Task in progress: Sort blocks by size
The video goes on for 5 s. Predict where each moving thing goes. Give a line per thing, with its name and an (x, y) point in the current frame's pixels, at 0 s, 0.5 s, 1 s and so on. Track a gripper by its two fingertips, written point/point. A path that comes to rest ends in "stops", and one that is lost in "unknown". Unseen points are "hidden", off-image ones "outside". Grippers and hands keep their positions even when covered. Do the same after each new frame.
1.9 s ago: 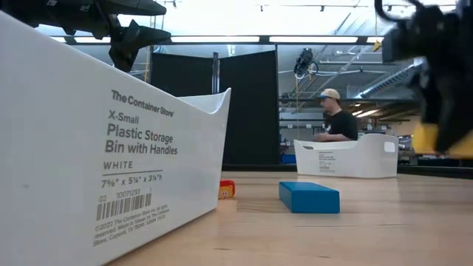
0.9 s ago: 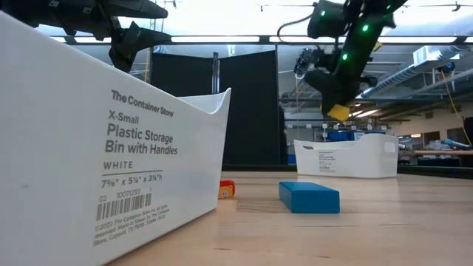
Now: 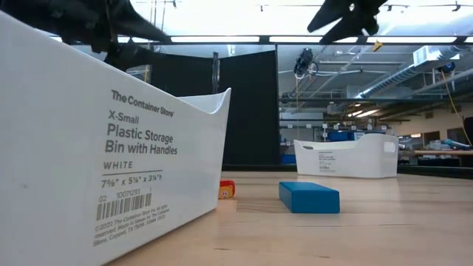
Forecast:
robot's left gripper: (170, 65)/(171, 47) (163, 95)/(170, 83) (193, 121)/(203, 116) (208, 150)/(217, 150) (194, 151)/(204, 151) (181, 143)/(187, 142) (176, 143)/(180, 141) (152, 114)/(151, 108) (64, 119)/(50, 108) outside outside
robot's right gripper: (309, 32)/(321, 44) (305, 39)/(317, 50) (286, 8)/(297, 26) outside/(299, 11) outside/(299, 8) outside/(303, 2) outside outside outside outside outside

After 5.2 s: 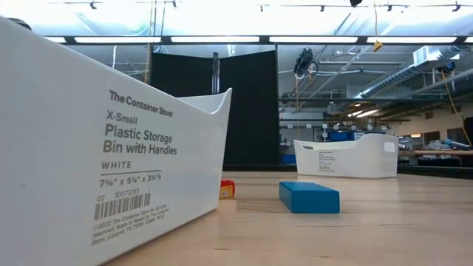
robot's left gripper: outside outside outside outside (124, 94)/(53, 57) outside (159, 4)/outside (160, 28)/(141, 0) (160, 27)/outside (160, 28)/(142, 0) (165, 37)/(152, 6)
robot's right gripper: outside outside outside outside outside (298, 14)/(302, 32) (453, 90)/(445, 104) outside outside outside outside

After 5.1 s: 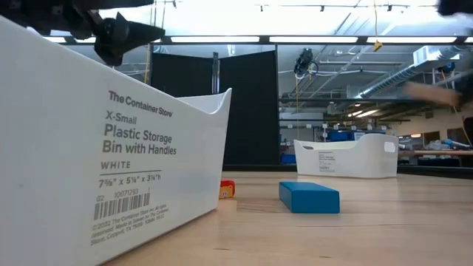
plain wooden block: (438, 95) (359, 79) (332, 112) hidden hidden hidden hidden hidden hidden hidden hidden
robot's left gripper: (168, 41)/(158, 11) (185, 79)/(192, 59) (184, 98)/(194, 93) (195, 147)/(204, 145) (200, 154)/(213, 152) (186, 136)/(191, 133) (154, 147)/(157, 144) (94, 138)/(77, 129) (56, 128)/outside (25, 183)/outside (46, 205)/outside
robot's right gripper: (467, 107)/(471, 107) (363, 85)/(370, 84) (336, 117)/(344, 115) (316, 113)/(332, 113) (303, 103)/(317, 106) (301, 98)/(315, 101) (296, 89)/(309, 93) (288, 81)/(302, 86) (281, 73)/(295, 80) (280, 70)/(293, 78) (280, 68)/(293, 77)

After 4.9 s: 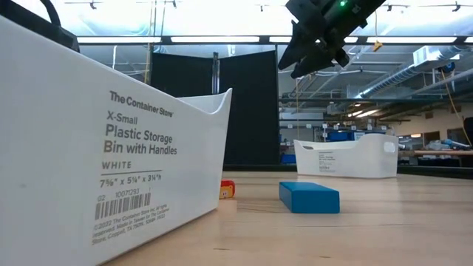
yellow arch block: hidden hidden hidden hidden hidden hidden hidden hidden (372, 72) (359, 85) (331, 126)
robot's left gripper: (42, 205)/outside (43, 206)/outside (47, 172)/outside (117, 7)/outside (110, 47)/outside outside outside (203, 12)/outside (220, 52)/(226, 38) (199, 102)/(209, 98) (201, 139)/(210, 139)
robot's right gripper: (280, 68)/(293, 77) (280, 68)/(292, 76) (280, 68)/(292, 76) (279, 67)/(291, 75) (278, 37)/(285, 54) (372, 50)/(357, 82) outside outside (433, 125)/(431, 126) (348, 84)/(350, 84) (341, 112)/(347, 110)

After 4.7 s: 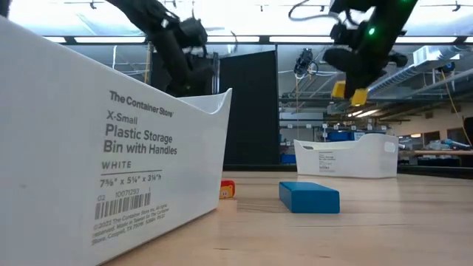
yellow arch block: (350, 93) (318, 149) (331, 149) hidden hidden hidden hidden hidden hidden hidden hidden
white plastic storage bin: (95, 151) (95, 151) (95, 151) (95, 151) (95, 151) (95, 151) (95, 151) (95, 151) (95, 151) (112, 135) (154, 132)
robot's left gripper: (198, 114)/(208, 112) (198, 150)/(208, 150) (200, 154)/(212, 152) (184, 146)/(192, 146) (186, 143)/(190, 141) (183, 153)/(182, 154) (183, 151)/(182, 149) (186, 143)/(186, 143) (187, 150)/(187, 150) (186, 170)/(187, 170) (195, 168)/(196, 169)
robot's right gripper: (348, 97)/(351, 97) (333, 114)/(343, 111) (320, 111)/(336, 106) (317, 109)/(331, 105) (306, 112)/(315, 111) (296, 102)/(303, 102) (293, 98)/(301, 99) (269, 85)/(275, 91) (249, 113)/(249, 117) (248, 104)/(253, 108) (247, 105)/(252, 108)

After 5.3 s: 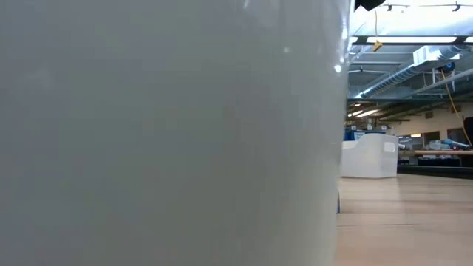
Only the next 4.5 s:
robot's left gripper: (198, 170)/(200, 171) (198, 173)/(199, 174) (196, 147)/(197, 147) (252, 124)/(255, 122) (294, 129)/(299, 127) (306, 133)/(317, 126) (277, 90)/(283, 84) (205, 95)/(209, 91) (176, 89)/(180, 83) (167, 85)/(170, 78)
robot's right gripper: (247, 105)/(252, 108) (246, 103)/(251, 106) (249, 28)/(256, 36) outside outside outside outside (294, 61)/(290, 75) (286, 138)/(273, 136) (257, 167)/(234, 154)

